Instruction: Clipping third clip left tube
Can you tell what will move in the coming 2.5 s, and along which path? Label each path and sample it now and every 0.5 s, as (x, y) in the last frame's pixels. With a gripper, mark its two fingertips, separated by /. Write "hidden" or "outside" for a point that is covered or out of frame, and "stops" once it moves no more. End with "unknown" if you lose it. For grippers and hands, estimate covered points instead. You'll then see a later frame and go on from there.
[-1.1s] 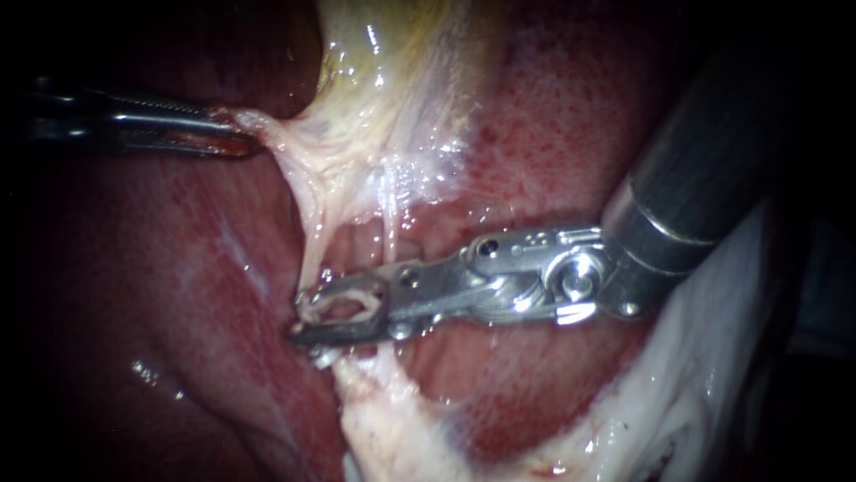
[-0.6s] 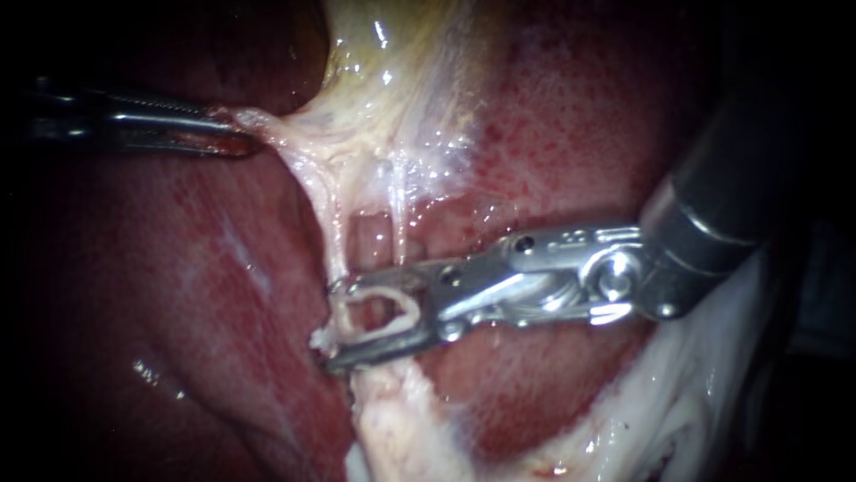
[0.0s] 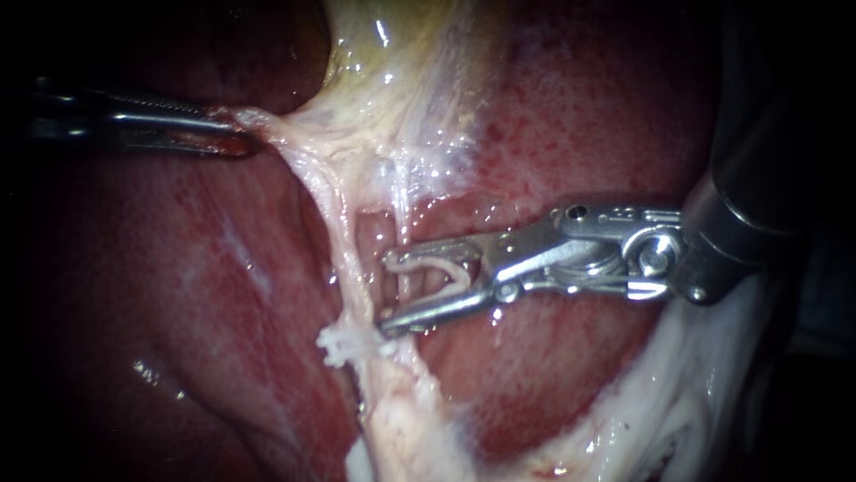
white surgical clip: (428, 284) (417, 278) (366, 281) (336, 274) (322, 268) (316, 255)
right gripper: (385, 258)/(381, 329) (374, 257)/(373, 319) (321, 266)/(318, 325) (286, 253)/(286, 318) (274, 261)/(273, 296) (269, 251)/(269, 273)

